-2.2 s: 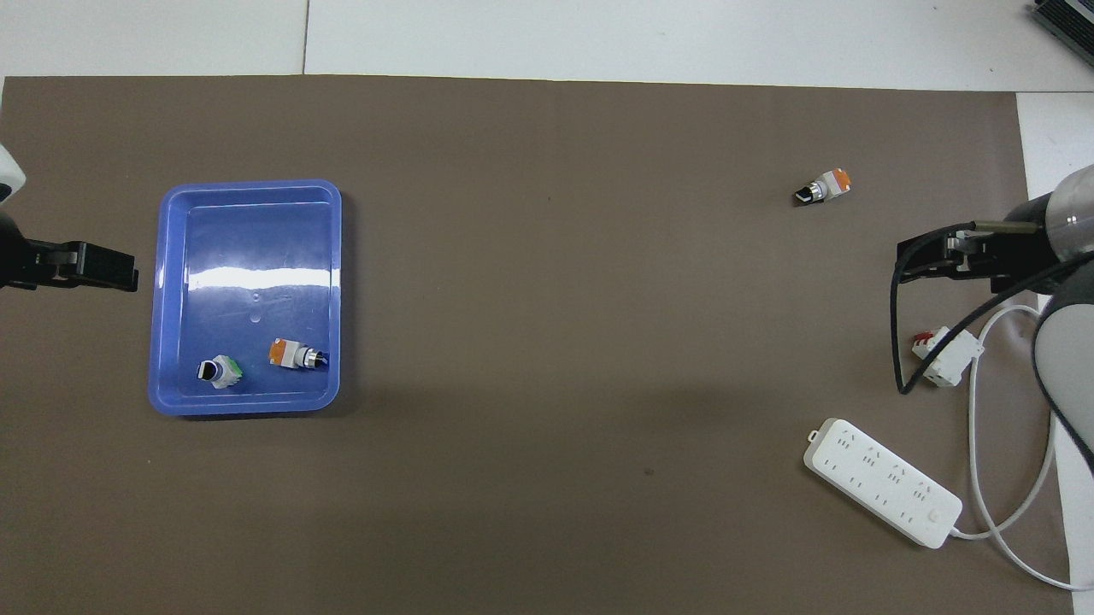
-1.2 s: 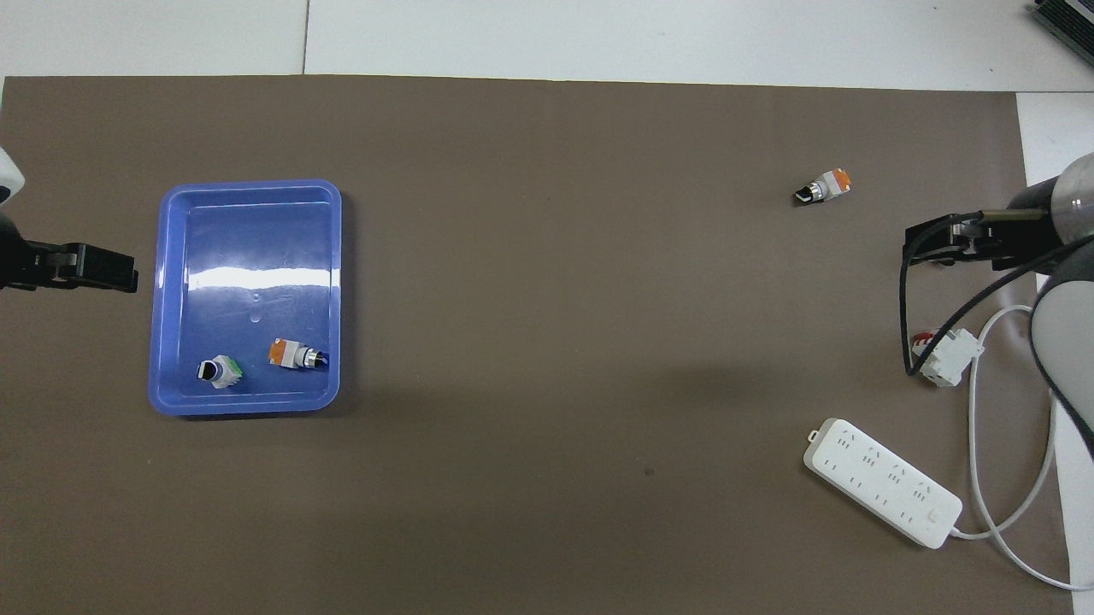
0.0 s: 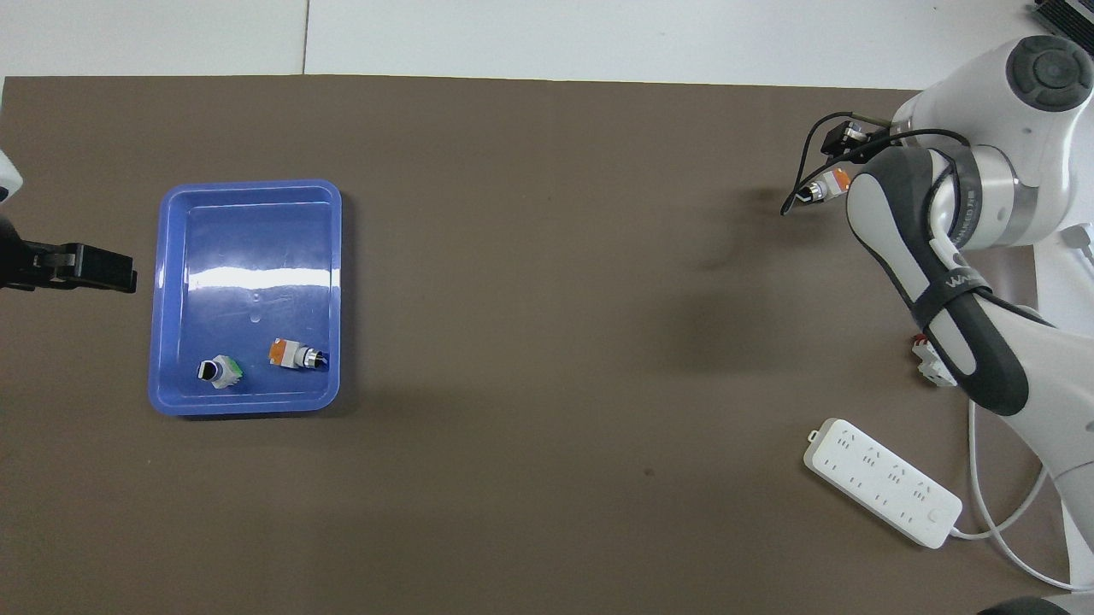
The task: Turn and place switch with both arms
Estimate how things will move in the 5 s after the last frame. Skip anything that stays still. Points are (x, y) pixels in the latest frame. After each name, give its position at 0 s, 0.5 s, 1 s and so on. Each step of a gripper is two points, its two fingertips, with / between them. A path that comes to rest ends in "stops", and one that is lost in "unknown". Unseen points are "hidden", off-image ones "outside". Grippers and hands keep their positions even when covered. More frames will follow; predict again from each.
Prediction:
white and orange rotary switch: (824, 186) (824, 186) (824, 186) (824, 186) (824, 186) (823, 187) (820, 190) (797, 189) (701, 217) (635, 291) (595, 293)
robot's left gripper: (119, 280)/(22, 279) (119, 280)/(22, 279) (119, 280)/(22, 279) (118, 280)/(22, 279) (118, 280)/(22, 279) (118, 280)/(22, 279) (118, 280)/(22, 279) (120, 280)/(24, 279) (127, 283)/(31, 280) (206, 303)/(127, 313) (276, 278)/(224, 320)
robot's right gripper: (884, 180)/(830, 160) (877, 187)/(832, 158) (861, 182)/(830, 133) (839, 203)/(819, 151) (845, 212)/(827, 159) (842, 213)/(825, 162) (828, 203)/(822, 179) (809, 202)/(800, 176) (707, 236)/(698, 206) (643, 309)/(633, 274) (600, 318)/(595, 278)

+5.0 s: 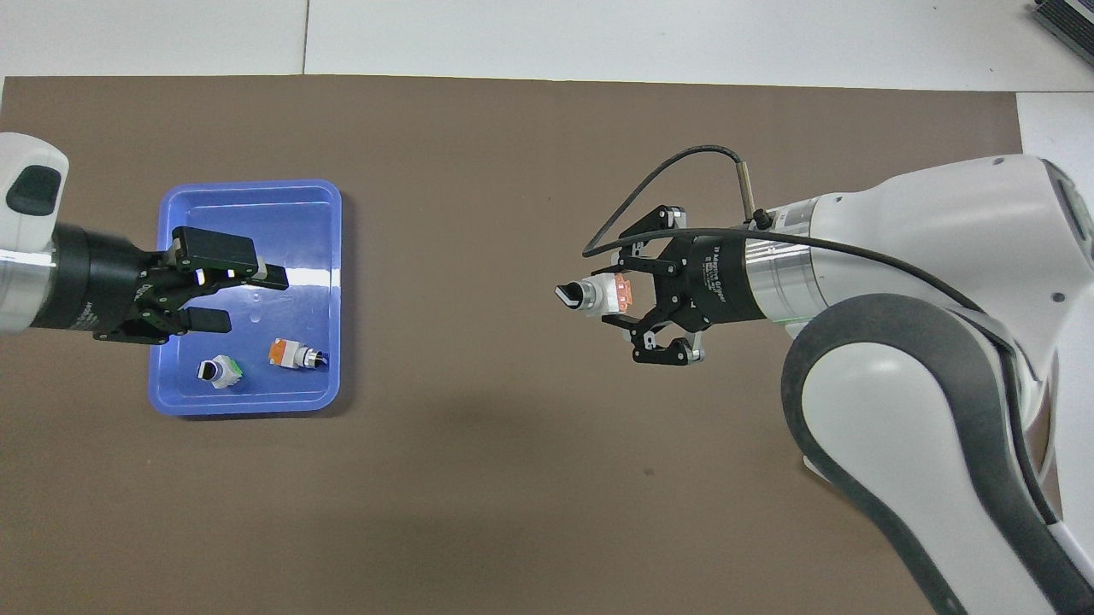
white and orange rotary switch: (597, 294) (563, 273) (531, 285) (521, 291) stops
robot's left gripper: (274, 279)/(220, 320) (372, 261)/(341, 315) (449, 262)/(424, 315) (470, 270)/(449, 315) (495, 289)/(477, 322) (495, 298)/(489, 309) (493, 280)/(483, 296) (482, 274)/(472, 286) (480, 267)/(469, 278) (484, 268)/(476, 276) (487, 272)/(481, 278)
robot's right gripper: (602, 318)/(597, 278) (563, 299)/(564, 257) (531, 312)/(532, 270) (524, 318)/(524, 276) stops

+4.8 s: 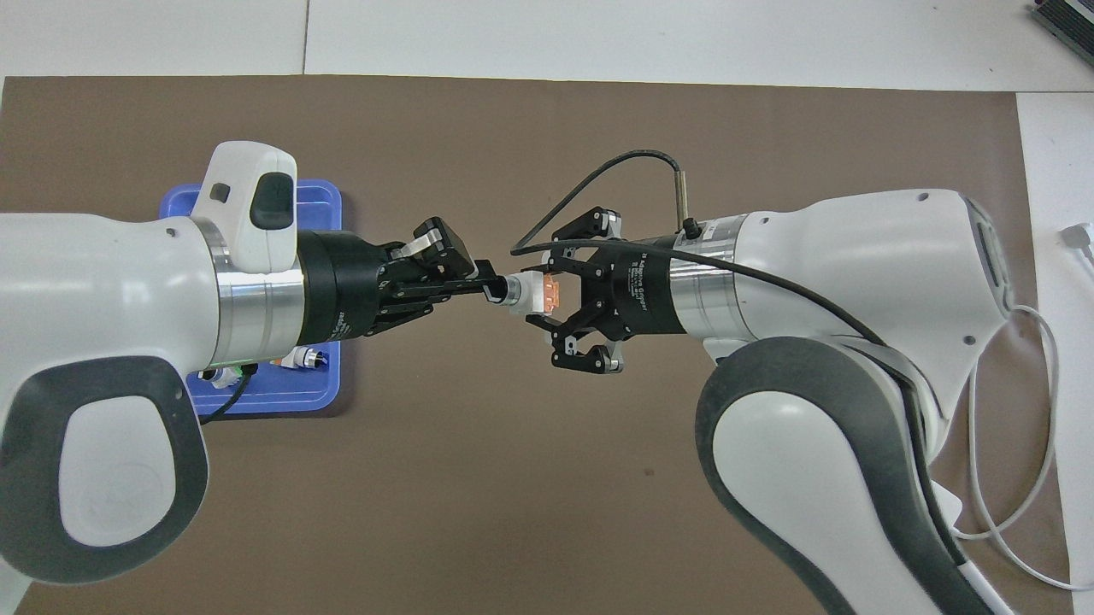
white and orange rotary switch: (523, 292) (525, 294) (525, 297) (529, 295) (533, 287) (535, 287) (535, 289) (533, 291) (517, 282) (448, 256) (297, 260)
robot's left gripper: (486, 270)/(479, 276) (488, 273)/(482, 279) (486, 278)/(481, 286) (484, 279)/(482, 290) (487, 278)/(488, 289) (488, 280)/(491, 291) (488, 284)/(491, 294) (487, 284)/(490, 294) (472, 277)/(475, 287) (405, 250)/(409, 259) (247, 250)/(249, 259)
robot's right gripper: (526, 318)/(526, 276) (527, 320)/(527, 278) (528, 323)/(527, 282) (531, 320)/(530, 279) (536, 315)/(535, 273) (537, 313)/(537, 272) (537, 315)/(537, 274) (537, 316)/(537, 275) (545, 339)/(541, 272) (614, 377)/(586, 299) (751, 346)/(688, 293)

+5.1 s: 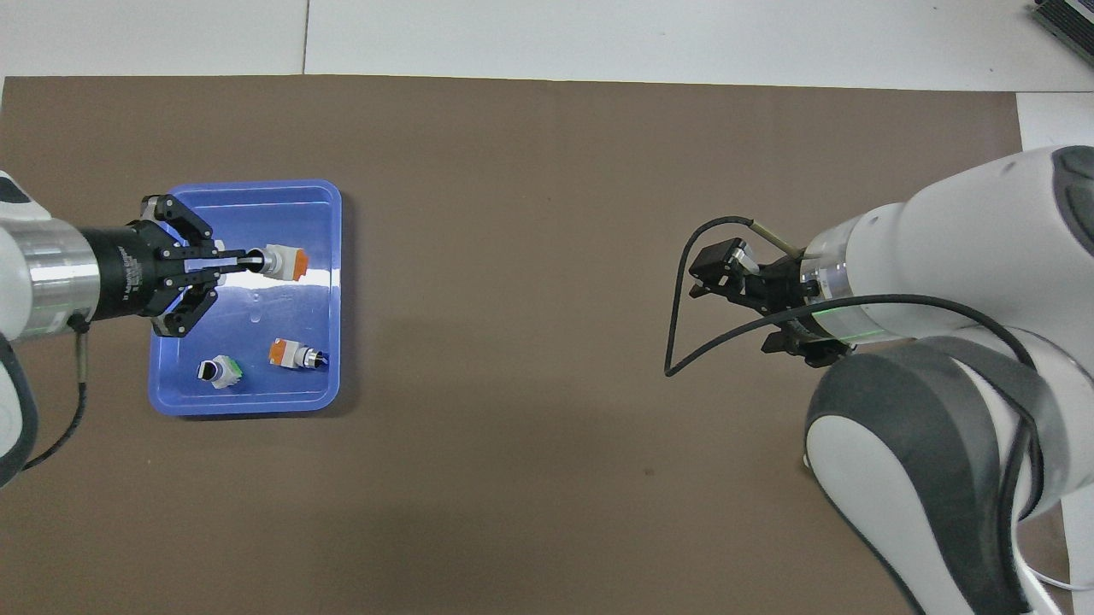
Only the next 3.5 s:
white and orange rotary switch: (279, 261) (182, 287) (188, 309) (222, 340) (215, 330) stops
robot's left gripper: (224, 254)/(225, 263) (128, 273)/(126, 281) (146, 292)/(141, 298) (167, 297)/(119, 326) (160, 298)/(74, 321) (127, 298)/(32, 310) (122, 284)/(24, 292) (135, 278)/(38, 284)
robot's right gripper: (767, 339)/(701, 289) (871, 291)/(790, 264) (907, 276)/(821, 261) (947, 274)/(859, 269) (992, 288)/(900, 282) (997, 287)/(906, 281) (986, 283)/(897, 277) (984, 287)/(894, 280)

